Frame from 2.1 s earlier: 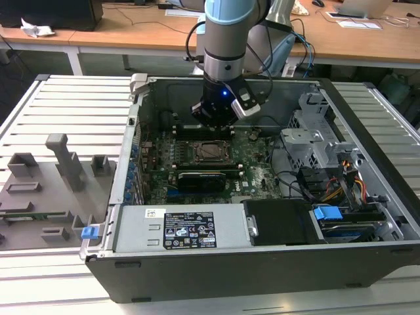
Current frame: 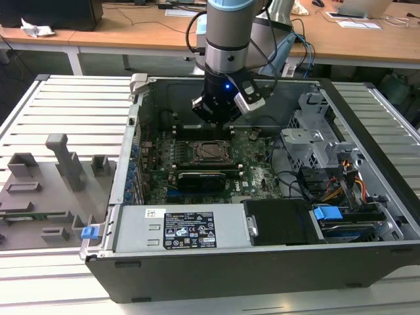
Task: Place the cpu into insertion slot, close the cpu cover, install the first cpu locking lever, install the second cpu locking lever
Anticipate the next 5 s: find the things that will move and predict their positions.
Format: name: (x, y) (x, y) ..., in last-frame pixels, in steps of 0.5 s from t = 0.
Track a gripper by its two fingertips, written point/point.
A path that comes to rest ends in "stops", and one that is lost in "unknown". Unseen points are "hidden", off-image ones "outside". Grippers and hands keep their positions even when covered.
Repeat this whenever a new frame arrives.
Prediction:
gripper: (218, 134)/(218, 134) (218, 134)/(218, 134) (219, 137)/(219, 137) (219, 138)/(219, 138) (219, 135)/(219, 135) (219, 136)/(219, 136) (220, 139)/(219, 139) (220, 140)/(219, 140) (220, 143)/(220, 143) (220, 147)/(220, 147) (220, 151)/(220, 151)

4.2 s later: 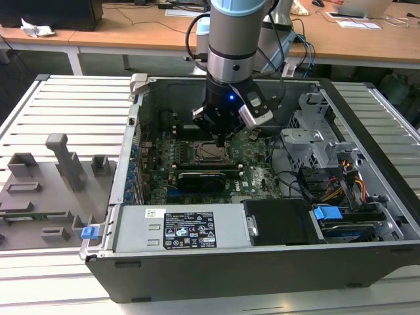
gripper: (220, 145)/(220, 145) (220, 149)/(220, 149) (219, 152)/(219, 152) (214, 154)/(214, 154) (213, 155)/(213, 155) (211, 156)/(211, 156) (205, 157)/(204, 157) (203, 160)/(203, 160) (202, 159)/(201, 159) (199, 160)/(199, 160) (199, 161)/(198, 161)

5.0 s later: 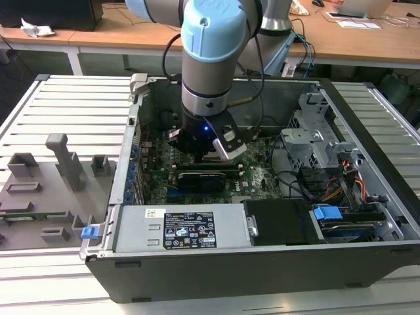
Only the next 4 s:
gripper: (199, 161)/(198, 161) (197, 162)/(197, 162) (197, 164)/(197, 164) (194, 163)/(194, 163) (194, 163)/(193, 163) (192, 163)/(191, 163) (191, 161)/(191, 161) (191, 157)/(191, 157) (191, 156)/(191, 156)

